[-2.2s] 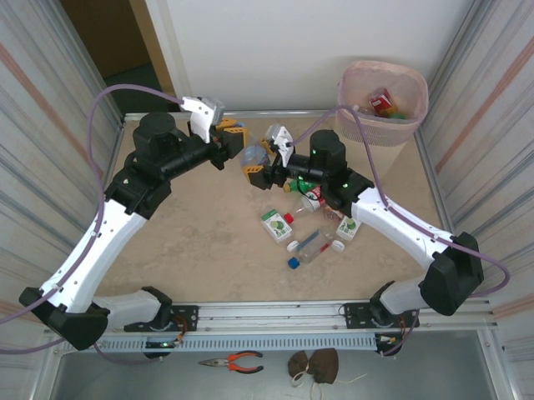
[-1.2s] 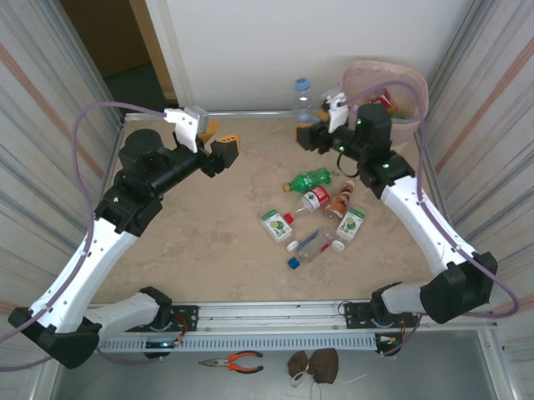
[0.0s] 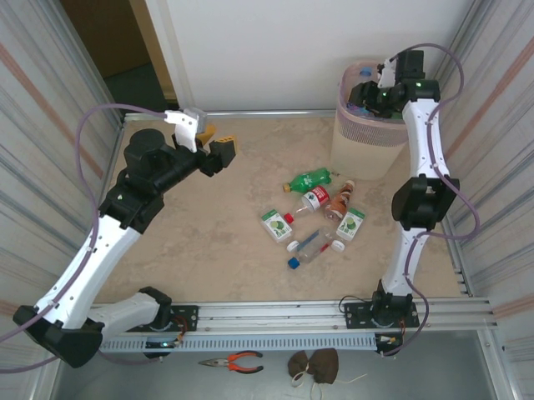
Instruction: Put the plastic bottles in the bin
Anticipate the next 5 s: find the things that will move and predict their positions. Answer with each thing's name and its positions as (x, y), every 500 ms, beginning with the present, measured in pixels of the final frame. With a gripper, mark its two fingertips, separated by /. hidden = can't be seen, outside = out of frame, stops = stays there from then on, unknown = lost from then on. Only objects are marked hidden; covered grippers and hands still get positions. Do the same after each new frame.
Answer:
bluish water bottle with light blue cap: (362, 94) (360, 106) (360, 111) stops
first lime-label bottle with white cap: (348, 227) (348, 227) (348, 227) (348, 227) (348, 227) (348, 227) (348, 227) (350, 227) (361, 230) (366, 226) (379, 202)
robot's left gripper: (216, 129)/(235, 139) (216, 130)/(234, 139) (216, 131)/(235, 139) (230, 143)/(245, 149) (240, 156)/(253, 161) (241, 159)/(254, 163) stops
robot's right gripper: (351, 100)/(363, 106) (345, 115)/(363, 125) (352, 103)/(371, 113) (366, 94)/(388, 103) (366, 129)/(393, 139) (347, 196)/(373, 206) (335, 220)/(359, 231) (338, 226)/(360, 236) (349, 228)/(369, 238) (351, 226)/(369, 235) (361, 200)/(380, 209)

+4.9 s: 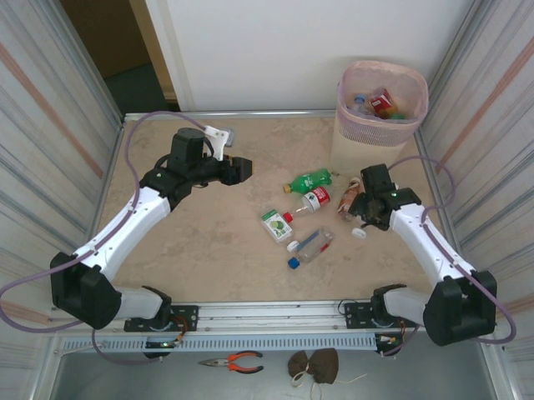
first lime-label bottle with white cap: (374, 212) (396, 157) (405, 99) (392, 95) (385, 98) (382, 105) (380, 113) stops
robot's left gripper: (241, 162)/(254, 166) (241, 162)/(254, 166) (238, 162)/(251, 166) (235, 161)/(248, 165) (234, 161)/(248, 165) (234, 163)/(247, 166) (233, 166)/(247, 170) (248, 165)/(260, 171) (274, 175)/(281, 189) (281, 181)/(285, 195) (289, 189)/(291, 199)
robot's right gripper: (358, 210)/(376, 218) (382, 155)/(403, 163) (398, 87)/(419, 94) (384, 84)/(403, 90) (372, 106)/(390, 111) (368, 116)/(390, 122) (371, 107)/(398, 114) (389, 86)/(419, 95) (397, 105)/(430, 114) (399, 118)/(432, 128) (400, 120)/(432, 130)

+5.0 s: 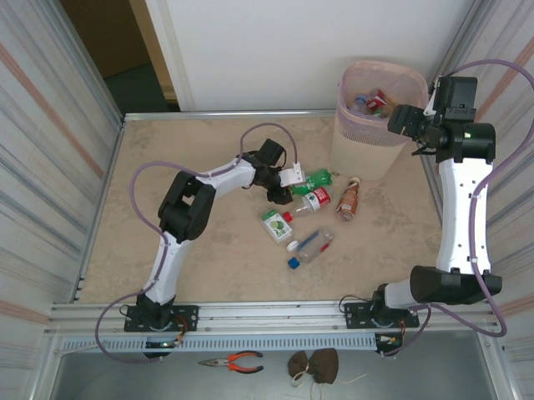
green soda bottle: (310, 182) (308, 182) (303, 172) (306, 150) (308, 147) (310, 143) (316, 137) (365, 104) (405, 87) (409, 106) (408, 107)
robot's left gripper: (289, 189)/(291, 199) (288, 190)/(290, 197) (281, 179)/(283, 187) (284, 164)/(287, 171) (291, 159)/(294, 167) (294, 160)/(297, 168) (289, 158)/(296, 174) (278, 161)/(286, 179) (275, 168)/(283, 185) stops
robot's right gripper: (400, 120)/(432, 130) (400, 120)/(433, 130) (390, 127)/(419, 139) (350, 126)/(370, 138) (323, 118)/(341, 132) (317, 119)/(328, 129) (320, 116)/(332, 125) (381, 76)/(397, 86) (415, 62)/(435, 69) (404, 96)/(423, 101) (401, 94)/(427, 100)

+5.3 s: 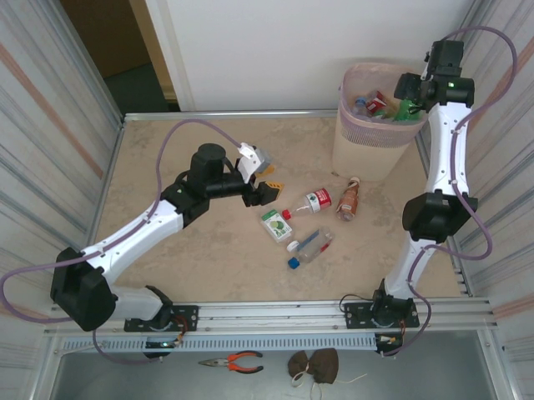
second lime-label bottle with white cap: (279, 228) (279, 228) (279, 228) (279, 228) (279, 228) (279, 228) (279, 228) (277, 227) (275, 222) (269, 198) (265, 179)
robot's left gripper: (274, 171)/(283, 187) (273, 171)/(282, 187) (272, 169)/(282, 185) (268, 174)/(279, 187) (254, 193)/(269, 194) (247, 221)/(267, 211) (262, 222)/(283, 210) (259, 226)/(276, 213) (256, 222)/(270, 211) (251, 188)/(268, 180) (255, 155)/(269, 162)
robot's right gripper: (405, 90)/(431, 96) (406, 93)/(417, 96) (402, 101)/(412, 104) (406, 87)/(421, 92) (426, 107)/(441, 115) (414, 134)/(428, 142) (411, 135)/(426, 143) (405, 135)/(419, 142) (405, 135)/(419, 142) (384, 133)/(397, 138) (344, 138)/(355, 135)

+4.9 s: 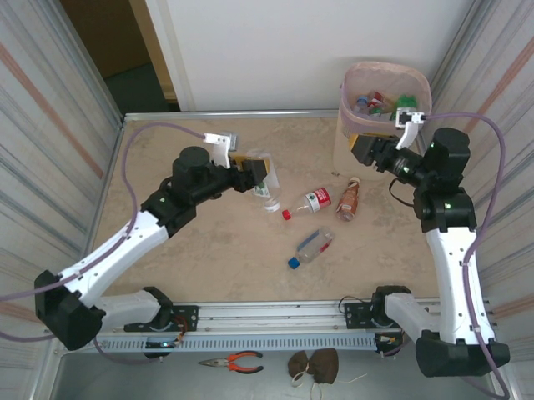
second lime-label bottle with white cap: (264, 179) (266, 180) (268, 180) (268, 181) (267, 182) (280, 157) (346, 88) (377, 75) (385, 81) (377, 90) (372, 91)
robot's left gripper: (253, 160)/(268, 163) (265, 153)/(272, 173) (266, 159)/(267, 186) (265, 162)/(264, 190) (264, 162)/(263, 190) (248, 152)/(253, 191) (244, 156)/(252, 193) (246, 158)/(255, 192) (252, 159)/(261, 191) stops
robot's right gripper: (352, 136)/(363, 136) (309, 165)/(319, 148) (281, 204)/(285, 169) (269, 207)/(272, 174) (269, 204)/(270, 179) (274, 187)/(280, 163) (337, 87)/(354, 86) (386, 65)/(392, 84) (389, 67)/(387, 87) (390, 69)/(386, 98) (395, 53)/(395, 76)

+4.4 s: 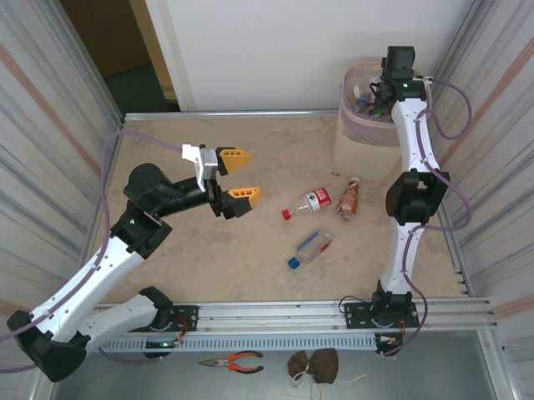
bluish water bottle with light blue cap: (361, 112) (367, 112) (372, 111) stops
second lime-label bottle with white cap: (378, 90) (373, 91) (367, 92) (364, 93) stops
clear bottle with red label and cap: (311, 202) (311, 202) (311, 202) (311, 202) (311, 202) (311, 202) (311, 202) (311, 202) (311, 202) (316, 189) (321, 177)
robot's left gripper: (252, 160)/(261, 190) (252, 161)/(261, 191) (256, 161)/(264, 189) (258, 162)/(266, 188) (258, 163)/(266, 188) (260, 181)/(272, 198) (273, 198)/(283, 215) (286, 205)/(293, 221) (286, 214)/(291, 225) (285, 214)/(287, 220) (294, 196)/(296, 203)
robot's right gripper: (389, 69)/(384, 97) (394, 57)/(393, 83) (396, 49)/(398, 63) (370, 70)/(373, 79) (386, 54)/(391, 65) (387, 73)/(395, 84) (402, 107)/(412, 118) (408, 127)/(419, 138) (407, 130)/(418, 141) (398, 134)/(410, 146) (364, 145)/(376, 161)

